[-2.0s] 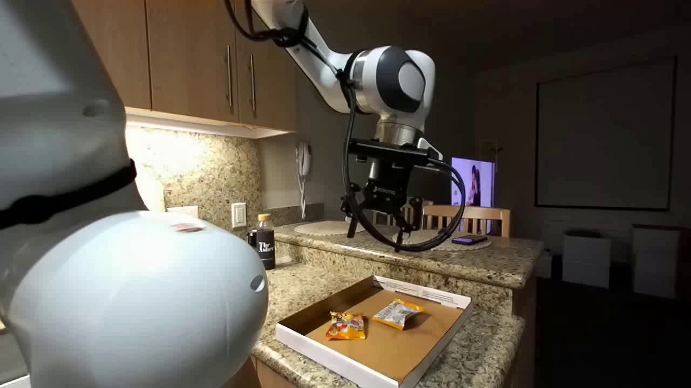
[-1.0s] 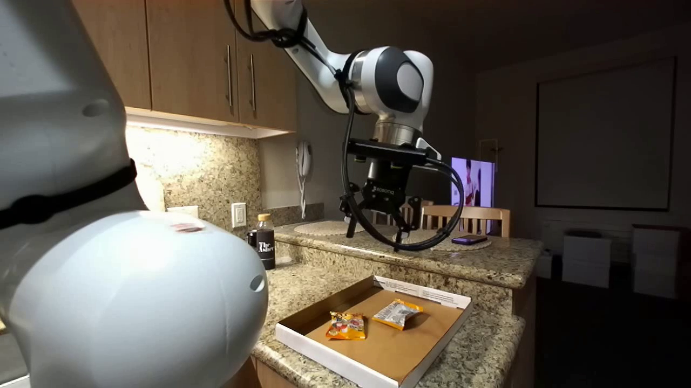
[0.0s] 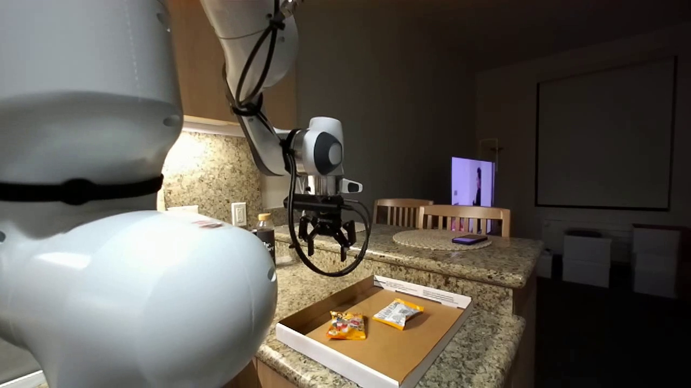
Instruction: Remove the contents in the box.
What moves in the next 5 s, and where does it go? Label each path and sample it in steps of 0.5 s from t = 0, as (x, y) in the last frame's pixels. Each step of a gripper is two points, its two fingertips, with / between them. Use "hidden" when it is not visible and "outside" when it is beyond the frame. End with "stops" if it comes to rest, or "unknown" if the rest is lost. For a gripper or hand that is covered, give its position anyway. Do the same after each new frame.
orange snack packet: (347, 327) (347, 327) (347, 327) (347, 327) (347, 327) (347, 327) (345, 326) (342, 325) (340, 325) (336, 320) (357, 298)
gripper: (343, 260)/(313, 256) (359, 272)/(334, 265) (363, 289)/(335, 283) (364, 309)/(332, 309) (358, 312)/(326, 319) (354, 309)/(323, 320) (347, 312)/(328, 320) (338, 315)/(335, 317) (337, 314)/(334, 315) (335, 306)/(333, 307) (352, 289)/(350, 289)

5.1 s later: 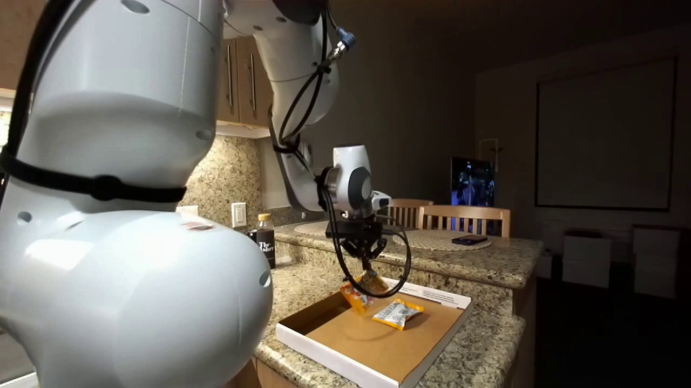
orange snack packet: (364, 291) (383, 299) (383, 299) (383, 299) (383, 299) (384, 299) (385, 300) (385, 300) (382, 298) stops
gripper: (367, 270)/(365, 270) (399, 220)/(397, 220) (379, 253)/(373, 252) (367, 275)/(350, 266) (369, 276)/(348, 261) (377, 300)/(363, 283) (367, 300)/(354, 283) (371, 300)/(359, 282) (380, 305)/(369, 287) (374, 303)/(363, 290) (371, 304)/(366, 298)

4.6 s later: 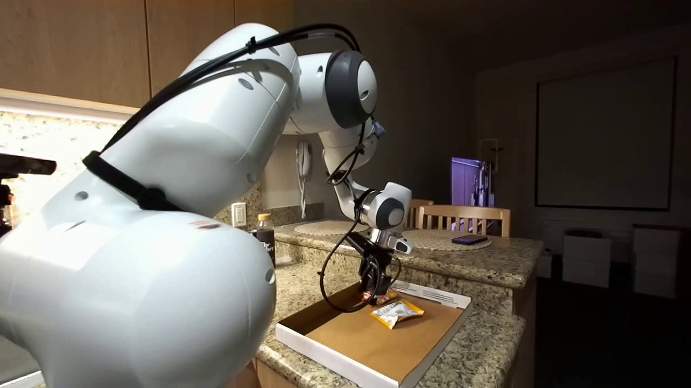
orange snack packet: (379, 295) (379, 295) (381, 292) (383, 287) (381, 267) (400, 237) (419, 217) (409, 244) (408, 246) hidden hidden
gripper: (372, 304)/(363, 293) (371, 303)/(367, 299) (371, 301)/(370, 300) (377, 294)/(375, 292) (373, 280)/(372, 279) (396, 245)/(394, 244) (414, 228)/(413, 228) (403, 231)/(395, 228) (403, 241)/(384, 231) (413, 278)/(387, 265) (403, 310)/(378, 293)

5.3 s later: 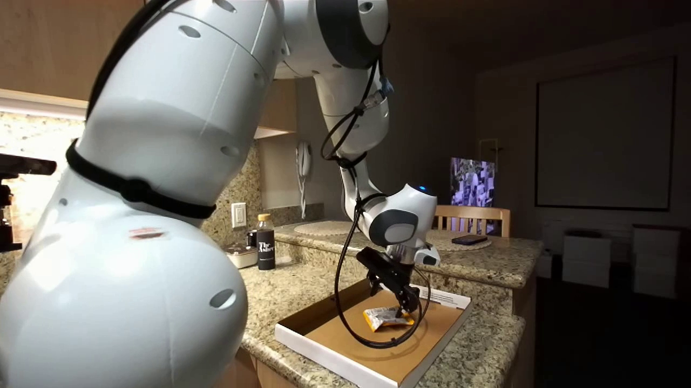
silver and yellow snack packet: (388, 318) (381, 321) (382, 320) (382, 320) (381, 321) (383, 317) (381, 315) (379, 312) (380, 307) (385, 285) (384, 249)
gripper: (398, 316)/(374, 296) (391, 317)/(369, 294) (389, 309)/(367, 287) (360, 326)/(339, 299) (371, 328)/(351, 302) (374, 327)/(354, 301) (373, 326)/(357, 307) (368, 323)/(362, 316) (365, 317)/(365, 317) (369, 293)/(369, 293) (366, 261)/(365, 261)

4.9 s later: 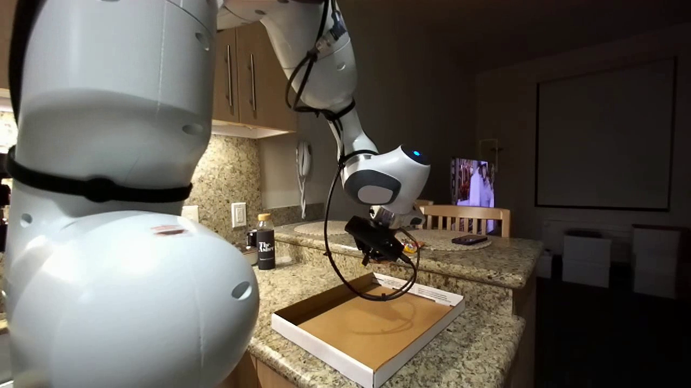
silver and yellow snack packet: (382, 252) (396, 228) (407, 239) (414, 252) (407, 278) (395, 299) stops
gripper: (365, 264)/(365, 264) (380, 237)/(380, 236) (402, 226)/(402, 226) (412, 229)/(404, 224) (404, 236)/(382, 225) (390, 260)/(364, 245) (376, 281)/(352, 263) (381, 284)/(355, 271) (390, 285)/(363, 280) (402, 287)/(375, 288) (396, 290)/(370, 292)

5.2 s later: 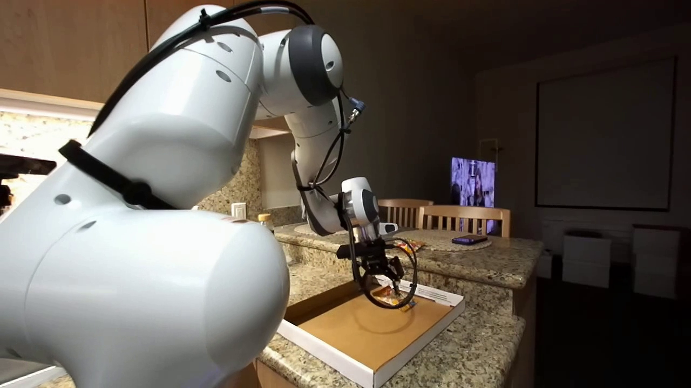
silver and yellow snack packet: (395, 299) (395, 299) (399, 300) (404, 301) (405, 290) (403, 254) (405, 228) (419, 229) (424, 241) (429, 251) (429, 251)
gripper: (397, 293)/(370, 294) (401, 298)/(378, 299) (394, 300)/(384, 301) (389, 302)/(389, 302) (391, 288)/(390, 288) (391, 248)/(391, 248) (403, 223)/(402, 223) (423, 223)/(422, 223) (413, 228)/(405, 229) (403, 223)/(382, 224) (371, 254)/(344, 246)

